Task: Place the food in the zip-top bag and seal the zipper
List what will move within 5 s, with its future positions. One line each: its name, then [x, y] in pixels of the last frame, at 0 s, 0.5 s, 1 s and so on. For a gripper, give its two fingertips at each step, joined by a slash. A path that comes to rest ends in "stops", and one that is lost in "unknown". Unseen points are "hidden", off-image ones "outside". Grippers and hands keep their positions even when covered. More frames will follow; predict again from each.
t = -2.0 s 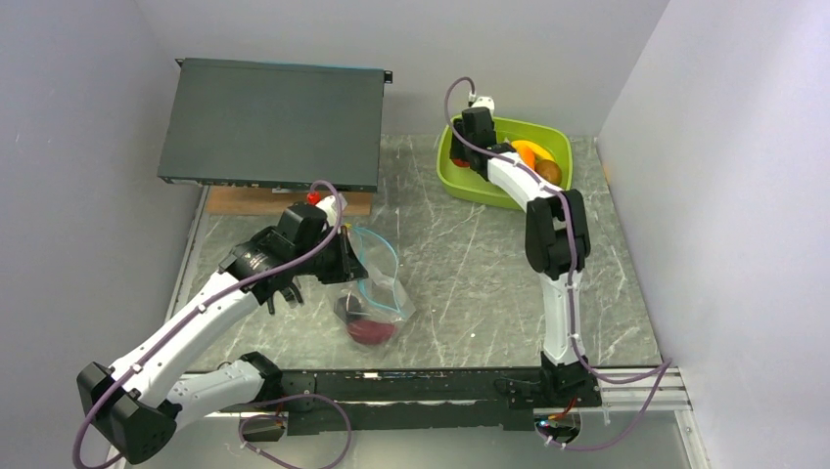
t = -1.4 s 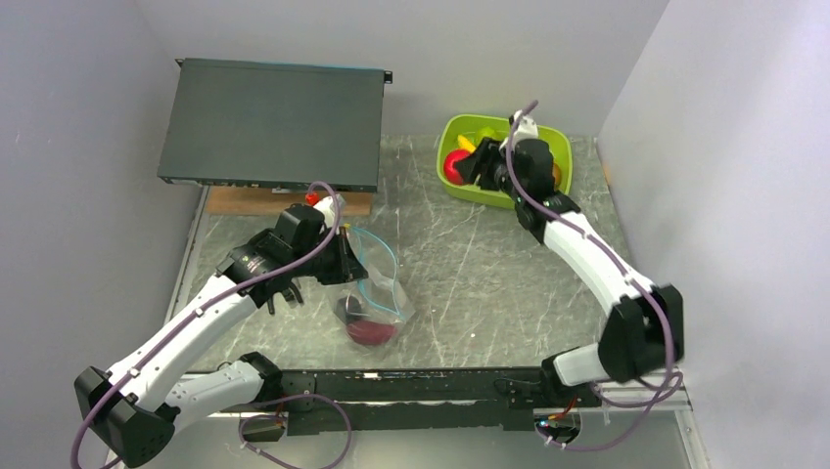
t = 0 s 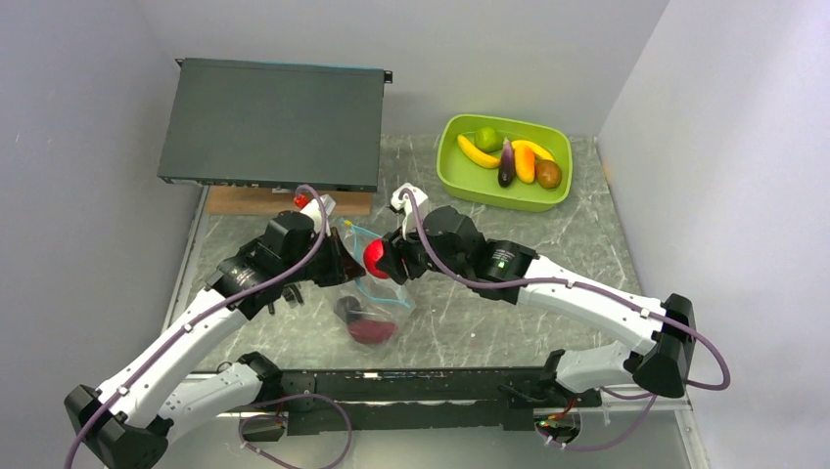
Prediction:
red tomato: [379, 258] [370, 299] [368, 306] stops
purple eggplant: [507, 162] [507, 162] [507, 162] hidden hidden [507, 162] [507, 162] [502, 157] [490, 148] [471, 148] [411, 204]
robot's right gripper: [380, 261]/[396, 246] [371, 266]/[398, 241] [378, 251]/[402, 230] [436, 182]/[464, 177] [475, 155]/[502, 158] [489, 157]/[512, 161] [496, 167]/[518, 170] [499, 173]/[513, 175] [504, 143]/[519, 148] [458, 181]/[468, 184] [403, 236]/[410, 229]

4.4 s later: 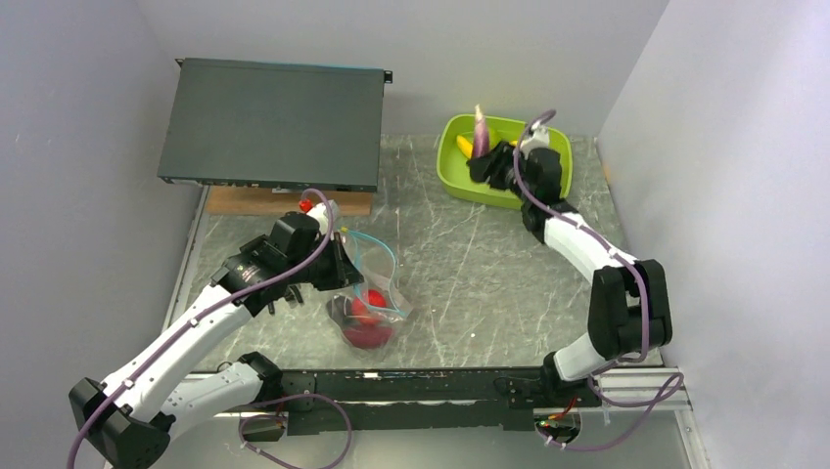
clear zip-top bag: [367, 294] [367, 294] [367, 294] [365, 294] [361, 295] [359, 296] [356, 296] [357, 297] [353, 305] [351, 310] [352, 299]
red tomato: [368, 306] [368, 306] [368, 306] [367, 307] [365, 308] [362, 308] [359, 309] [358, 310] [356, 315] [353, 316] [357, 304]
purple eggplant: [480, 140] [414, 202] [383, 221] [371, 240] [369, 252] [365, 261] [362, 270] [362, 273] [360, 288] [359, 300] [353, 296]
dark red sweet potato: [368, 336] [368, 336] [367, 336] [366, 336] [365, 336] [364, 336] [363, 336] [362, 336] [359, 343] [356, 347] [358, 334]
dark round fruit: [340, 308] [340, 308] [340, 308] [338, 309] [336, 310] [333, 312] [330, 313] [329, 314] [329, 319] [328, 323] hidden
robot's left gripper: [362, 278]/[362, 278] [365, 275]/[365, 275] [366, 274]/[366, 274] [362, 276]/[362, 276] [356, 278]/[356, 278] [354, 277]/[354, 277] [352, 276]/[352, 276] [355, 277]/[355, 277] [348, 290]/[348, 290] [341, 298]/[341, 298] [330, 279]/[330, 279]
robot's right gripper: [469, 162]/[481, 166] [408, 232]/[414, 225] [371, 252]/[384, 248] [361, 264]/[377, 261] [368, 275]/[385, 269] [375, 293]/[392, 286] [369, 296]/[396, 284] [369, 271]/[399, 255] [379, 265]/[398, 253] [371, 286]/[380, 280] [364, 268]/[365, 268]

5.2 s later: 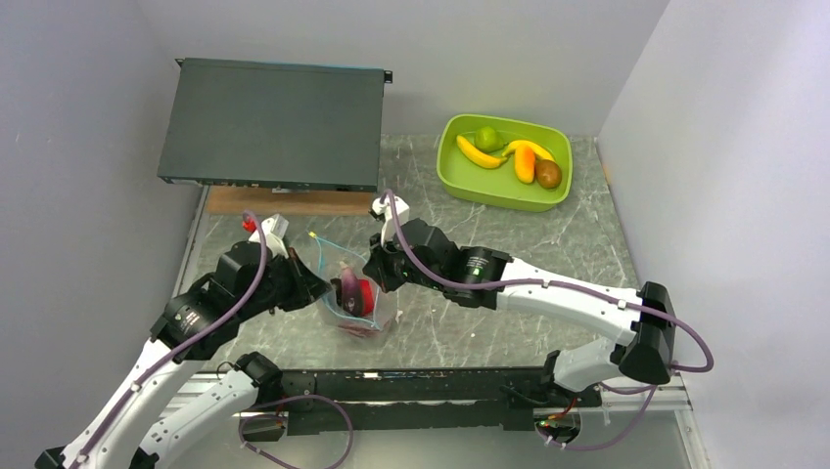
clear zip-top bag: [353, 291] [350, 286] [345, 300] [335, 280] [345, 287] [342, 294] [341, 291] [342, 290] [345, 291] stops
red tomato: [361, 297] [364, 297] [348, 309] [347, 289] [362, 299] [352, 301] [355, 297] stops
dark red sweet potato: [361, 324] [371, 314] [355, 333] [347, 311] [367, 318] [354, 330] [361, 322] stops
robot's left gripper: [329, 285]/[329, 285] [327, 284]/[327, 284] [345, 297]/[345, 297] [338, 281]/[338, 281] [337, 276]/[337, 276] [337, 276]/[337, 276] [332, 283]/[332, 283] [333, 285]/[333, 285] stops
robot's right gripper: [365, 268]/[365, 268] [349, 274]/[349, 274] [341, 283]/[341, 283] [339, 266]/[340, 266] [342, 269]/[342, 269] [343, 278]/[343, 278] [345, 270]/[346, 270] [346, 265]/[356, 259] [395, 197]/[416, 191] [487, 173]/[513, 177] [498, 173]/[529, 177]

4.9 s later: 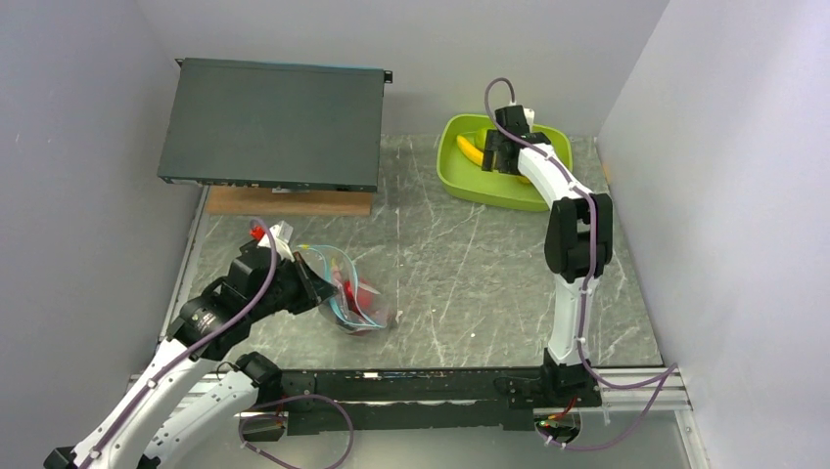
orange-yellow mango: [524, 163] [524, 163] [519, 163] [520, 157] [447, 182] [393, 205] [369, 226] [357, 247] [355, 260] [357, 272] [359, 283]
robot's left gripper: [336, 289]/[336, 289] [339, 289]/[339, 289] [339, 287]/[339, 287] [338, 288]/[338, 288] [337, 288]/[337, 288] [345, 264]/[345, 264] [354, 265]/[354, 265] [355, 264]/[355, 264] [352, 266]/[352, 266] stops
robot's right gripper: [495, 170]/[526, 174] [508, 168]/[539, 170] [509, 164]/[529, 167] [510, 156]/[527, 159] [468, 167]/[484, 172] [388, 201]/[399, 194] [357, 240]/[367, 232] [348, 253]/[363, 244] [346, 266]/[362, 255] [358, 282]/[375, 268] [353, 288]/[381, 266]

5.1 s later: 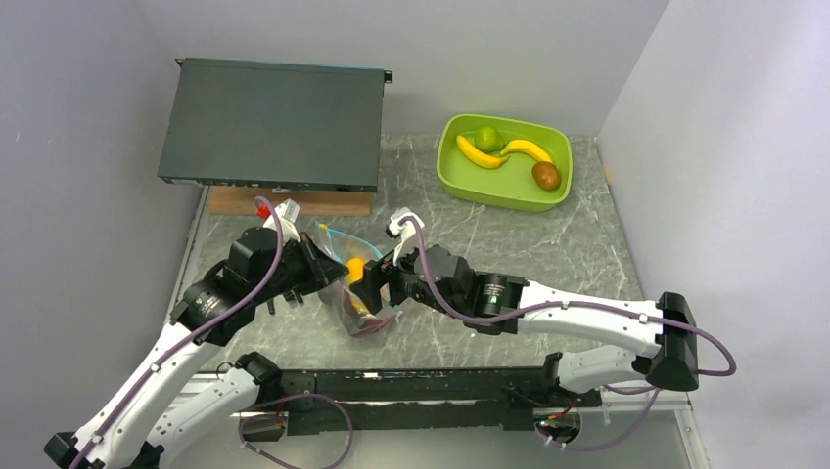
orange-yellow mango: [359, 285] [361, 297] [363, 307] [365, 314] stops
brown kiwi: [546, 175] [546, 175] [546, 175] hidden hidden hidden hidden hidden [472, 165] [406, 194] [363, 232]
robot's right gripper: [351, 285]/[380, 263] [377, 244]/[409, 228] [456, 165]/[491, 166] [479, 147]/[509, 146] [520, 162]/[549, 161] [529, 175]/[557, 173] [529, 175]/[551, 173] [519, 168]/[542, 171] [468, 174]/[489, 180] [403, 205]/[421, 194] [358, 253]/[372, 234]

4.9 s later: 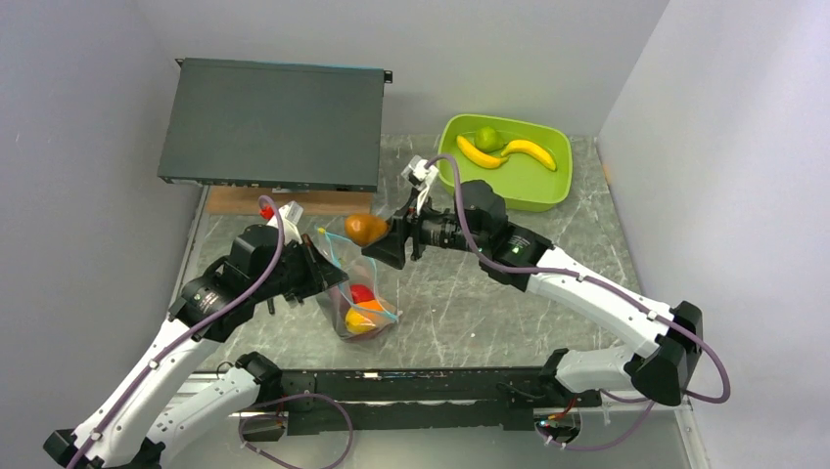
clear zip-top bag: [355, 290] [354, 291] [354, 291] [357, 290] [355, 291] [352, 293] [345, 297] [339, 300] [355, 293] stops
purple eggplant: [340, 303] [338, 304] [338, 304] [338, 306] [338, 307] [335, 308] [328, 312] [322, 315] [340, 310] stops
orange-yellow mango: [367, 316] [366, 317] [366, 317] [369, 317] [367, 317] [363, 318] [355, 321] [349, 324] [367, 323] stops
brown kiwi: [366, 229] [352, 246] [345, 258] [359, 263] [356, 277] [352, 285] [346, 288] [342, 291] [358, 289] stops
dark red sweet potato: [367, 328] [366, 329] [366, 329] [367, 330] [366, 331] [362, 332] [351, 334] [344, 336] [366, 335] stops
robot's left gripper: [346, 275]/[346, 275] [347, 277]/[347, 277] [347, 278]/[347, 278] [345, 278]/[345, 278] [345, 278]/[345, 278] [344, 279]/[344, 279] [327, 272]/[327, 272] [336, 289]/[336, 289] [343, 276]/[343, 276] [350, 286]/[350, 286] [352, 286]/[352, 286]
robot's right gripper: [363, 248]/[377, 229] [349, 266]/[366, 248] [342, 276]/[359, 265] [358, 281]/[379, 268] [344, 280]/[374, 257] [359, 277]/[376, 265] [385, 256]/[385, 256] [384, 254]/[390, 250] [462, 175]/[488, 177] [479, 149]/[511, 151] [472, 134]/[501, 138]

